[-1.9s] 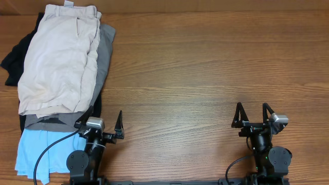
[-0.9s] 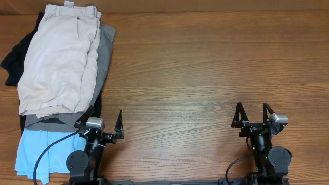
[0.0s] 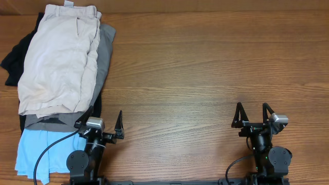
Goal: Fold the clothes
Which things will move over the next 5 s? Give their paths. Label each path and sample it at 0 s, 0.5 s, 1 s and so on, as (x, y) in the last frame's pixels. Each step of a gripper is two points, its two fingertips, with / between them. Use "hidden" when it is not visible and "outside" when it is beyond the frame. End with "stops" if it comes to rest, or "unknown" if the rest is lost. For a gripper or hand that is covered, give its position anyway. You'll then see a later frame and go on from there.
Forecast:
robot's left gripper: (93, 107)/(120, 111) (93, 107)/(120, 111) (93, 107)/(120, 111) (93, 107)/(120, 111) (93, 107)/(120, 111) (93, 107)/(120, 111) (93, 107)/(120, 111) (93, 107)/(120, 111) (93, 107)/(120, 111) (93, 107)/(120, 111) (84, 109)/(113, 110)
robot's right gripper: (239, 103)/(264, 104) (239, 103)/(264, 104) (239, 103)/(264, 104) (239, 103)/(264, 104) (239, 103)/(264, 104) (239, 103)/(264, 104) (239, 103)/(264, 104) (239, 103)/(264, 104) (239, 103)/(264, 104) (240, 102)/(265, 103) (245, 101)/(271, 101)

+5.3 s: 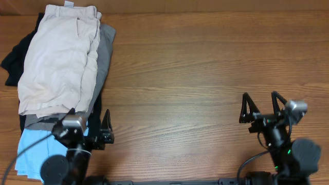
beige shorts: (61, 63) (61, 63) (61, 63) (61, 63) (61, 63) (64, 61) (93, 63) (127, 67) (148, 73) (155, 76) (157, 77)
robot's left gripper: (75, 109)/(107, 109) (73, 89)/(105, 89) (70, 69)/(98, 67) (58, 78)/(80, 75) (74, 80)/(80, 79) (68, 64)/(68, 64) (113, 30)/(113, 30) (203, 59)/(203, 59) (236, 83)/(236, 83) (235, 74)/(256, 91) (136, 33)/(165, 39)
robot's right gripper: (245, 92)/(272, 91) (236, 68)/(262, 69) (229, 69)/(251, 72) (228, 71)/(248, 74) (228, 70)/(248, 74) (228, 70)/(247, 73) (234, 63)/(254, 66) (292, 52)/(316, 64) (325, 54)/outside outside (264, 52)/(283, 60)

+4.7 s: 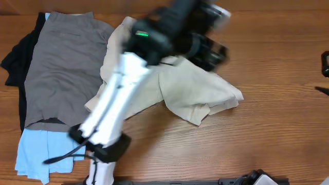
beige shorts: (157, 77) (157, 77) (157, 77) (151, 78) (148, 79) (158, 78) (183, 76) (207, 74) (222, 73) stops
robot's left gripper: (207, 47)/(232, 63) (130, 34)/(159, 39) (123, 37)/(152, 41) (119, 36)/(147, 40) (119, 37)/(147, 41) (119, 40)/(147, 44) (120, 42)/(148, 45) (121, 38)/(149, 42) (126, 38)/(153, 42) (113, 33)/(140, 36) (105, 33)/(132, 36)
robot's right gripper: (325, 54)/outside (234, 59)/(252, 62) (196, 82)/(209, 82) (164, 106)/(178, 104) (207, 54)/(221, 59) (198, 65)/(209, 70) (198, 70)/(198, 71) (259, 19)/(261, 21) (257, 32)/(276, 46) (197, 61)/(220, 66) (199, 91)/(222, 95)

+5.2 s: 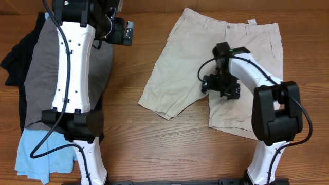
beige shorts: (222, 73) (223, 72) (223, 72) (226, 76) (230, 82) (233, 83) (233, 83) (233, 83) (220, 87) (200, 93) (196, 94)
robot's left gripper: (106, 37)/(133, 40) (115, 43)/(140, 48) (116, 40)/(142, 44) (111, 41)/(136, 44) (110, 42)/(136, 46) (126, 35)/(150, 43) (169, 34)/(188, 43) (178, 47)/(191, 52) (170, 63)/(170, 63) (124, 66)/(140, 69) (105, 44)/(132, 46)
robot's right gripper: (207, 94)/(230, 99) (236, 89)/(257, 100) (194, 72)/(216, 76) (176, 99)/(197, 99) (205, 111)/(228, 117) (245, 92)/(269, 105) (245, 95)/(270, 108) (245, 94)/(270, 107) (246, 91)/(270, 103) (238, 89)/(261, 100) (207, 95)/(228, 99)

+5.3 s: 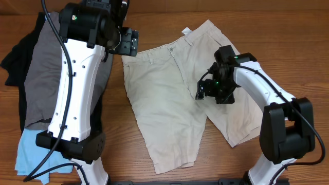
beige shorts: (194, 94) (207, 91) (220, 89) (230, 86) (230, 86) (230, 86) (230, 86) (230, 86) (226, 88) (206, 95) (193, 100)
robot's left gripper: (106, 44)/(132, 47) (105, 44)/(132, 46) (107, 44)/(133, 48) (122, 54)/(142, 58) (135, 68)/(152, 73) (134, 70)/(155, 76) (122, 53)/(148, 60) (136, 60)/(158, 66) (150, 70)/(163, 76) (147, 92)/(147, 92) (106, 111)/(122, 111)
robot's right gripper: (197, 99)/(217, 103) (198, 98)/(217, 103) (245, 71)/(260, 81) (253, 53)/(274, 68) (252, 57)/(272, 71) (265, 80)/(291, 98) (254, 107)/(278, 125) (240, 111)/(265, 126) (238, 115)/(261, 130) (238, 108)/(261, 123) (223, 90)/(244, 102)

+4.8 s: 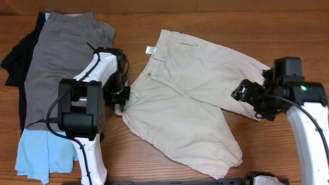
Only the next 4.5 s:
beige shorts: (194, 100) (192, 100) (200, 97) (208, 94) (215, 90) stops
robot's left gripper: (115, 111)/(123, 111) (99, 85)/(121, 84) (88, 66)/(117, 64) (88, 65)/(117, 64) (89, 65)/(117, 64) (96, 78)/(121, 77) (131, 97)/(155, 98) (141, 129)/(156, 117) (145, 124)/(155, 114) (149, 119)/(153, 117)
robot's right gripper: (231, 94)/(253, 108) (207, 95)/(228, 103) (197, 112)/(219, 118) (208, 108)/(228, 118) (231, 82)/(250, 94) (239, 72)/(263, 86) (261, 108)/(280, 132) (253, 137)/(261, 165) (252, 136)/(259, 164) (251, 135)/(257, 164)

